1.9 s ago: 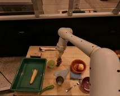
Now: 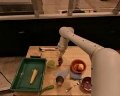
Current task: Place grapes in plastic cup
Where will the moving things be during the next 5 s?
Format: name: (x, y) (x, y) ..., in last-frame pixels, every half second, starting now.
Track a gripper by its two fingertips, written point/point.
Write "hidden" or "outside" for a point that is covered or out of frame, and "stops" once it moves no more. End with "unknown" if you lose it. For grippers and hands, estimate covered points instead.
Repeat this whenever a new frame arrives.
bunch of dark red grapes: (60, 61) (58, 60) (56, 59) (54, 58) (52, 59) (51, 59) (51, 60) (52, 60) (52, 61) (52, 62) (52, 63)
robot's right gripper: (60, 59)/(59, 59) (58, 58)/(57, 58) (55, 57)/(54, 57) (53, 56)/(52, 56) (51, 56)/(50, 57) (50, 57)/(49, 58) (50, 58)/(49, 58) (51, 58)/(50, 58) (54, 56)/(49, 59) (57, 54)/(46, 60) (57, 54)/(46, 60)

